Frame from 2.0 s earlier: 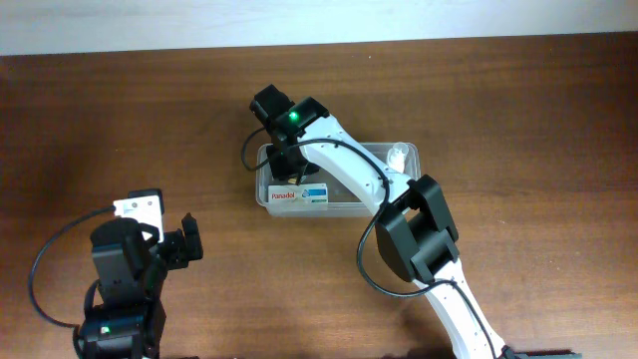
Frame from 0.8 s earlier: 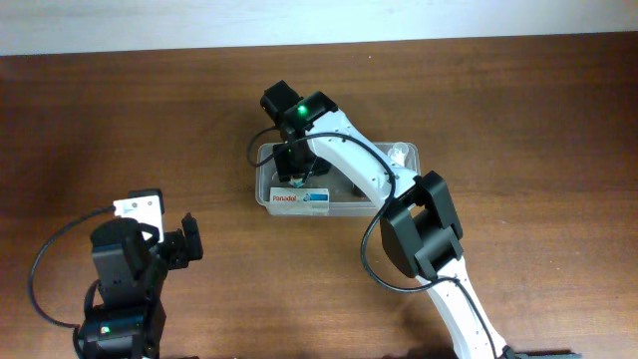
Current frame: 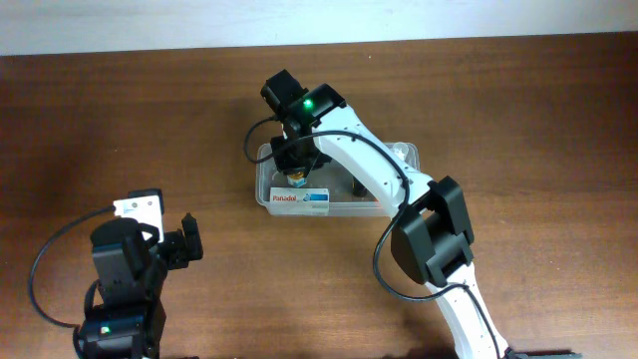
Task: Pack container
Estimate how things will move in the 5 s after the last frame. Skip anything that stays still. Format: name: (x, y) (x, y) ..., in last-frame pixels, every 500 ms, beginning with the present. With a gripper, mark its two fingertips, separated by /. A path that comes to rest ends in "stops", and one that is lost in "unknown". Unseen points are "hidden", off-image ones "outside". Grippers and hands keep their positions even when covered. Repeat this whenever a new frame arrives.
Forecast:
robot's right gripper: (288, 169)/(299, 167) (306, 168)/(306, 168) (307, 168)/(307, 168) (309, 169)/(309, 169) (334, 130)/(335, 130) (499, 206)/(500, 206) outside outside outside outside outside/(628, 323)

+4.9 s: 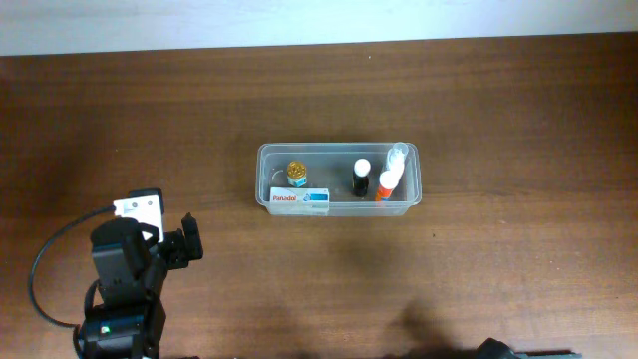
robot's left gripper: (132, 226)/(188, 218) (132, 226)/(188, 218) (132, 226)/(188, 218) (132, 226)/(188, 218) (132, 226)/(188, 218) (132, 226)/(188, 218) (132, 226)/(188, 218) (132, 226)/(188, 218) (132, 226)/(188, 218) (133, 230)/(189, 222) (142, 244)/(196, 236)
robot's right gripper: outside (463, 278)/(494, 255) (457, 269)/(488, 251) (442, 230)/(474, 221) (435, 215)/(483, 204) (430, 221)/(482, 207) (446, 219)/(499, 213) stops

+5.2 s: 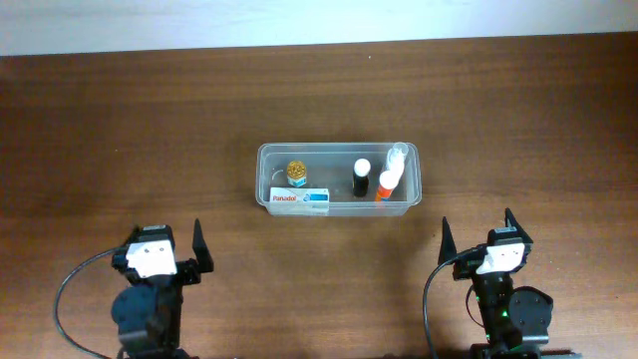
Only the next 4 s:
robot's left gripper: (141, 228)/(196, 221) (152, 231)/(206, 227) (163, 230)/(218, 230) (153, 234)/(207, 226) stops

